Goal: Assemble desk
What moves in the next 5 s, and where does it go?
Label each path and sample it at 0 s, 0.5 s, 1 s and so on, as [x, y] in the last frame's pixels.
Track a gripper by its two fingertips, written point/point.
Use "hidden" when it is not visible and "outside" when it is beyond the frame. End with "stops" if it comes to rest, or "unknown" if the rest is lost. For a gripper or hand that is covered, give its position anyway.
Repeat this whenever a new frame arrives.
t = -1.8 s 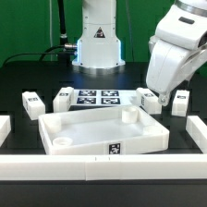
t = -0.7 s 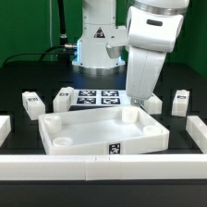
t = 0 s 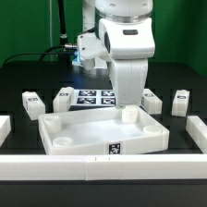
white desk tabletop: [101, 131] [101, 131] [101, 131] [101, 131] [101, 131] [102, 131] [109, 132] [121, 134] [132, 137] [142, 139] [141, 140]
gripper: [119, 104]/[113, 84] [111, 105]/[100, 86] [106, 106]/[92, 88] [102, 118]/[90, 99] [99, 123]/[89, 106] [94, 114]/[93, 112] [94, 114]/[93, 112] [114, 116]/[113, 114] [134, 120]/[133, 117] [139, 120]/[138, 117] [139, 126]/[136, 111]

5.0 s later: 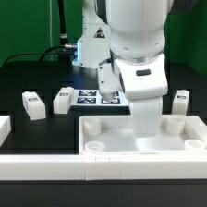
gripper: [139, 126]/[136, 111] [142, 105]/[140, 85] [146, 92]/[147, 74] [143, 91]/[153, 75] [149, 91]/[171, 80] [148, 88]/[177, 83] [160, 87]/[190, 90] [166, 92]/[195, 92] [166, 92]/[196, 92] [174, 92]/[205, 93] [171, 97]/[200, 98]

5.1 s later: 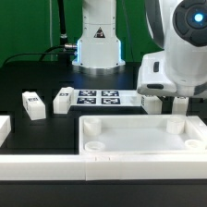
white desk leg: [180, 103] [180, 103] [182, 103] [186, 86] [191, 73] [194, 73] [195, 77] [192, 71] [188, 78] [196, 93] [199, 100]
gripper: [169, 98]/[199, 99] [169, 101]/[198, 102] [177, 101]/[190, 102] [182, 85]/[195, 85] [185, 70]/[199, 68] [187, 70]/[202, 66] [189, 70]/[204, 66] [182, 60]/[198, 57] [174, 62]/[191, 60] [188, 79]/[204, 77] [189, 84]/[205, 82]

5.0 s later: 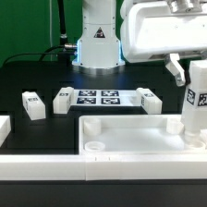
white desk leg: [199, 100] [203, 105] [203, 105] [203, 105] [202, 109] [199, 113] stops
gripper: [189, 84]/[205, 82] [192, 88]/outside [192, 88]/outside [192, 89]/outside [192, 91]/outside [189, 96]/[205, 94] [189, 98]/[205, 96] [181, 91]/outside [190, 63]/outside [189, 73]/outside [190, 70]/outside

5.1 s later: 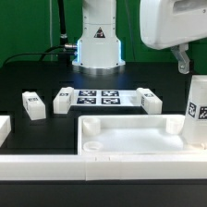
gripper: [191, 71]/outside [192, 83]/outside [187, 85]/outside [184, 84]/outside [179, 90]/outside [190, 89]/outside [192, 89]/outside [193, 87]/outside [197, 86]/outside [192, 85]/outside [184, 89]/outside

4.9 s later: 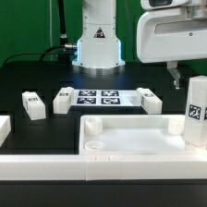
white desk leg: [200, 114] [200, 114] [200, 114] [199, 113] [198, 114] [196, 114] stops
gripper: [186, 88]/outside [189, 92]/outside [198, 92]/outside [197, 92]/outside [191, 90]/outside [188, 90]/outside [188, 90]/[205, 91] [179, 89]/outside [176, 92]/outside [180, 94]/outside [190, 93]/[205, 90]

